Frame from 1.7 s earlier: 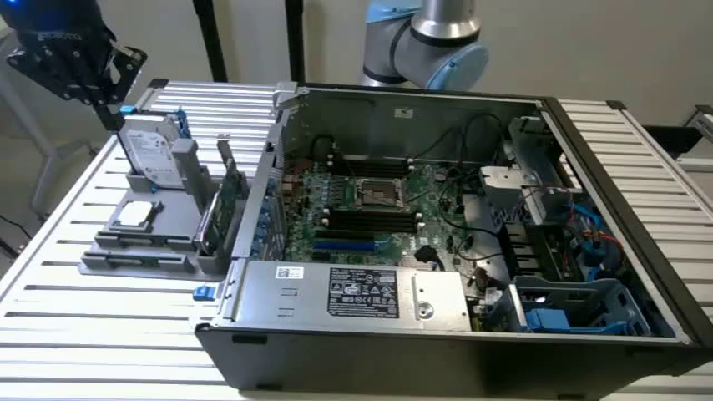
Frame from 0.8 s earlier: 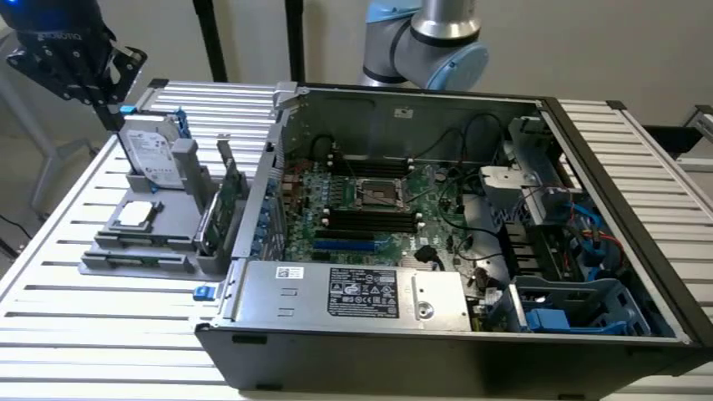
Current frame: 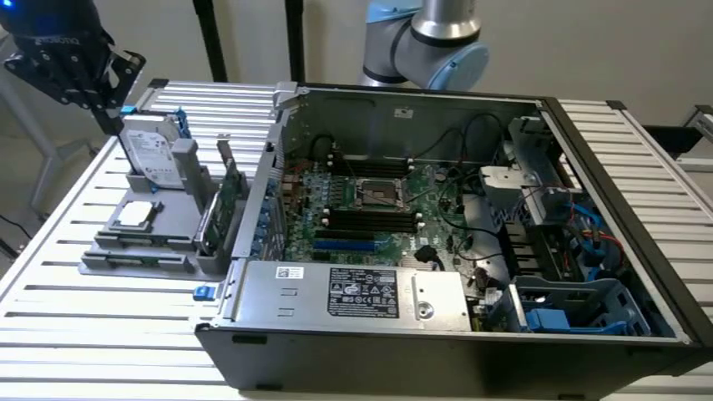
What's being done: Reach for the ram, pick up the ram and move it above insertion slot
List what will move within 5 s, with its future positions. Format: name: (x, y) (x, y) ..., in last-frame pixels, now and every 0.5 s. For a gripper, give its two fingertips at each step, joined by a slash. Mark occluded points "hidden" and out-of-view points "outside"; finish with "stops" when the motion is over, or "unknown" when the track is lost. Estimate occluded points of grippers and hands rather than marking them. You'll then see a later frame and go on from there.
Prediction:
gripper: (117, 131)/(117, 131) (113, 142)/(113, 142) (110, 154)/(109, 154) (108, 164)/(107, 164) (108, 168)/(107, 167) stops

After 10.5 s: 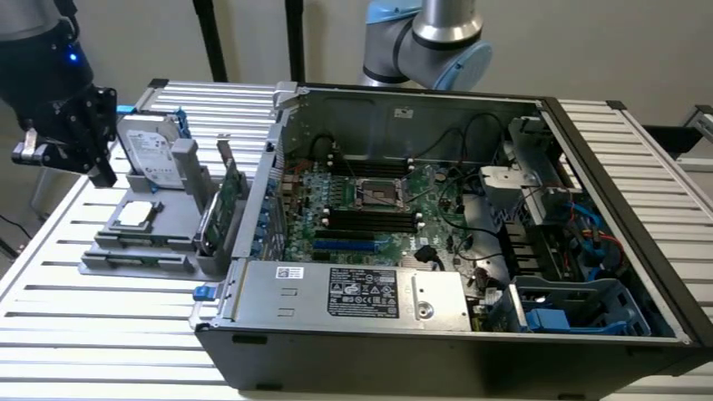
gripper: (108, 184)/(108, 185) (108, 186)/(108, 186) (109, 185)/(108, 186) (112, 181)/(105, 191) (114, 179)/(103, 195) (115, 182)/(105, 198) (116, 183)/(105, 200) (116, 184)/(106, 200) (116, 185)/(106, 201) (117, 187)/(107, 203) (120, 191)/(109, 207)

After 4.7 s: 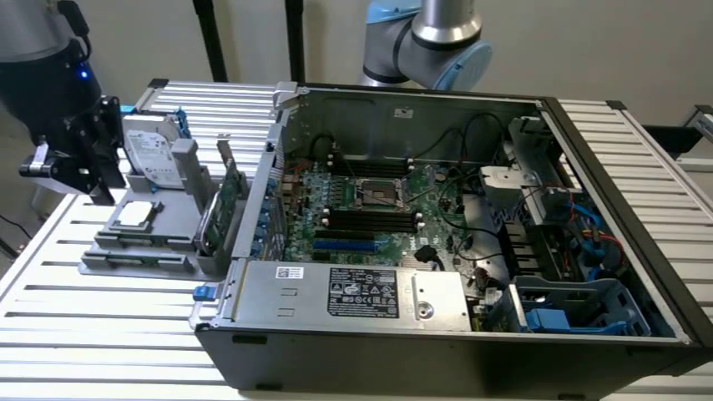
gripper: (118, 188)/(107, 204) (121, 193)/(111, 210) (124, 199)/(114, 215) (124, 205)/(115, 221) (125, 212)/(115, 229) (126, 219)/(116, 236) (129, 224)/(119, 241) (131, 229)/(122, 245) (134, 233)/(124, 249) (136, 237)/(127, 253) (139, 241)/(130, 257)

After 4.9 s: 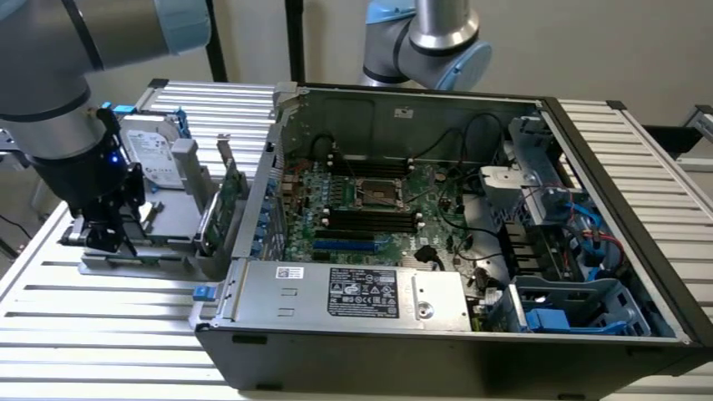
gripper: (138, 240)/(129, 257) (141, 244)/(132, 261) (143, 248)/(134, 264) (144, 252)/(136, 268) (145, 253)/(137, 269) (146, 252)/(138, 268) (147, 253)/(139, 269) (147, 254)/(139, 269) (145, 259)/(142, 264) stops

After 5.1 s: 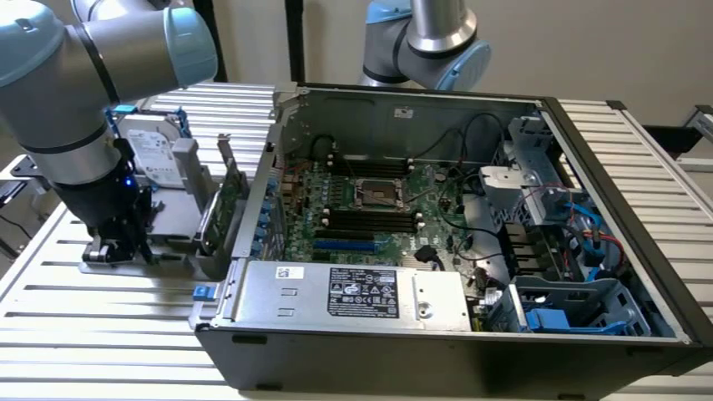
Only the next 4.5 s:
green RAM module: (136, 260) (133, 255) (130, 250) (127, 245) (121, 235) (115, 224) (109, 212) (110, 200) (117, 190) (129, 181)
gripper: (144, 260)/(143, 263) (143, 259)/(142, 261) (141, 255)/(139, 257) (136, 247)/(134, 250) (130, 237)/(128, 240) (125, 226)/(123, 229) (120, 215)/(118, 217) (119, 202)/(118, 205) (130, 193)/(128, 196) (142, 184)/(141, 187)

